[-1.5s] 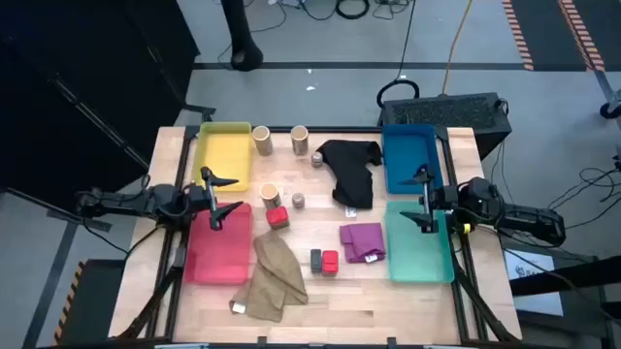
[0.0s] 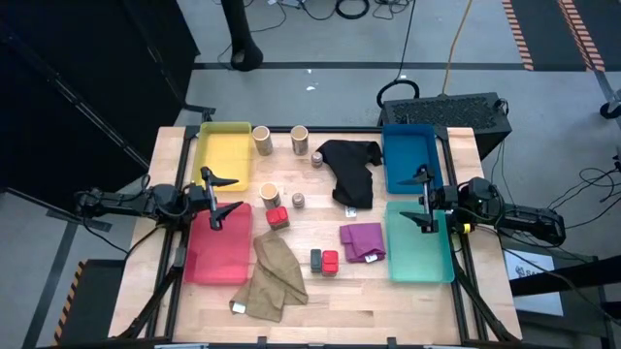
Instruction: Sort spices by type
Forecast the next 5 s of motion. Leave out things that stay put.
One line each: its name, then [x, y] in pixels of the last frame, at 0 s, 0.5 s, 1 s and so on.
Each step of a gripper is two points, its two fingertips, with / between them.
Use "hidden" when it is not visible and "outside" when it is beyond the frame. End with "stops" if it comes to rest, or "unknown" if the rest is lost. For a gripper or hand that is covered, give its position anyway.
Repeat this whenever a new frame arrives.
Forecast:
robot's left gripper: [239, 181]/[243, 202] [239, 181]/[243, 202] [239, 181]/[243, 202] [239, 187]/[237, 205] [243, 187]/[239, 206] [256, 190]/[253, 209] [268, 193]/[266, 212] [268, 192]/[266, 211] [262, 174]/[268, 190] [270, 189]/[274, 209] [269, 205]/[271, 227]
robot's right gripper: [399, 211]/[397, 184] [399, 211]/[398, 184] [399, 211]/[397, 184] [401, 213]/[395, 188] [416, 211]/[408, 184] [395, 196]/[390, 173] [367, 193]/[368, 174] [353, 208]/[353, 185] [351, 231]/[351, 207] [354, 231]/[353, 207] [345, 231]/[343, 206]

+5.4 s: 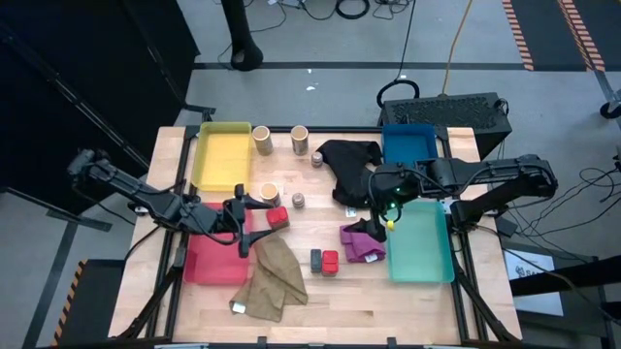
red-lidded spice container: [330, 263] [330, 263] [330, 263] [330, 263] [330, 263] [330, 263] [330, 263] [331, 262] [339, 243] [368, 157] [384, 127]
robot's left gripper: [274, 206]/[277, 229] [273, 198]/[278, 220] [273, 196]/[278, 218] [273, 196]/[278, 218] [273, 196]/[277, 218] [273, 196]/[277, 218] [273, 196]/[277, 218] [273, 196]/[278, 218] [272, 194]/[277, 216] stops
robot's right gripper: [343, 229]/[341, 204] [337, 250]/[339, 226] [342, 253]/[345, 227] [333, 270]/[334, 245] [330, 272]/[331, 247] [329, 270]/[329, 245] [331, 271]/[331, 246] [329, 268]/[329, 250] [334, 253]/[335, 234] [353, 158]/[366, 146] [392, 126]/[408, 124]

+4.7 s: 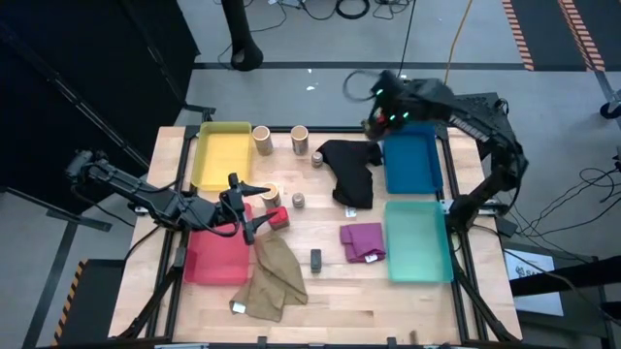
red-lidded spice container: [380, 123] [387, 130] [393, 137] [399, 143] [401, 145] [401, 144] [401, 141] [399, 139] [398, 136] hidden [398, 136]
robot's right gripper: [374, 130]/[390, 123] [399, 131]/[416, 130] [398, 134]/[414, 135] [395, 138]/[410, 137] [393, 142]/[412, 141] [392, 135]/[411, 134] [410, 143]/[427, 139] [408, 148]/[409, 148] [394, 141]/[394, 141] [392, 152]/[392, 152] [389, 165]/[389, 165]

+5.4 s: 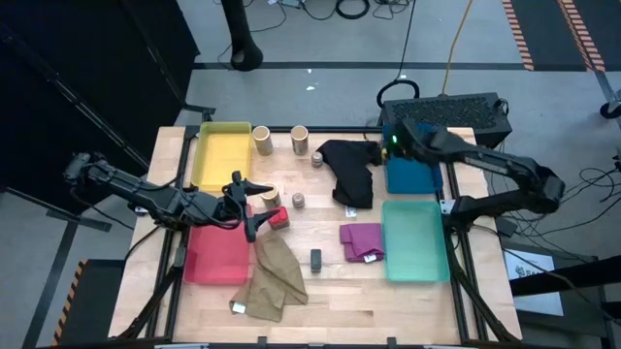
robot's left gripper: [274, 188]/[280, 209] [274, 188]/[280, 209] [274, 188]/[280, 209] [275, 190]/[280, 211] [289, 210]/[293, 233] [277, 205]/[284, 225] [269, 181]/[275, 201] [268, 182]/[273, 202] [268, 182]/[273, 202] [270, 182]/[274, 201] [274, 189]/[276, 209]
robot's right gripper: [398, 143]/[398, 143] [404, 141]/[404, 141] [405, 139]/[405, 139] [384, 158]/[384, 158] [363, 198]/[363, 198] [362, 211]/[362, 211] stops

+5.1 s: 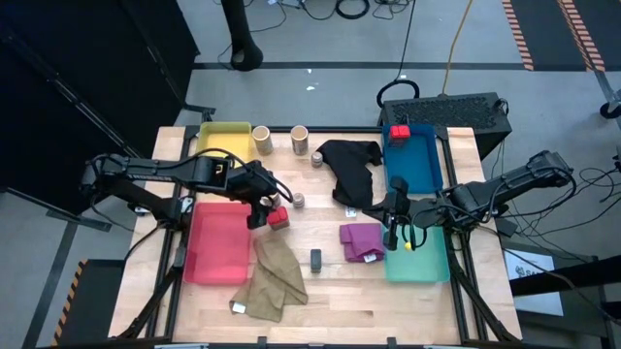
robot's left gripper: [274, 189]/[276, 209] [272, 182]/[277, 207] [269, 178]/[274, 202] [268, 179]/[273, 202] [267, 175]/[273, 197] [268, 172]/[274, 195] [268, 173]/[274, 196] [269, 179]/[274, 201] [270, 182]/[274, 199] [275, 176]/[279, 193] [273, 182]/[275, 202]

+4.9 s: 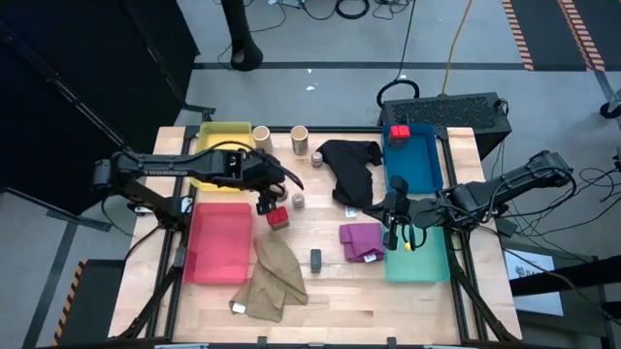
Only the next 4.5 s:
tan-lidded cylindrical spice jar: [278, 190] [251, 243] [216, 258] [213, 241] [215, 232] [216, 228] stops
robot's left gripper: [276, 176]/[279, 194] [244, 226]/[243, 247] [216, 241]/[219, 262] [213, 224]/[217, 243] [214, 215]/[223, 231] [212, 216]/[221, 231] [212, 215]/[222, 233] [210, 211]/[222, 230] [223, 181]/[238, 200] [222, 165]/[240, 182]
robot's right gripper: [363, 211]/[363, 211] [363, 211]/[363, 211] [363, 211]/[363, 211] [363, 210]/[363, 210] [363, 208]/[363, 208] [363, 208]/[363, 208] [363, 208]/[363, 208] [363, 207]/[363, 207] [340, 190]/[340, 190] [309, 183]/[309, 183]

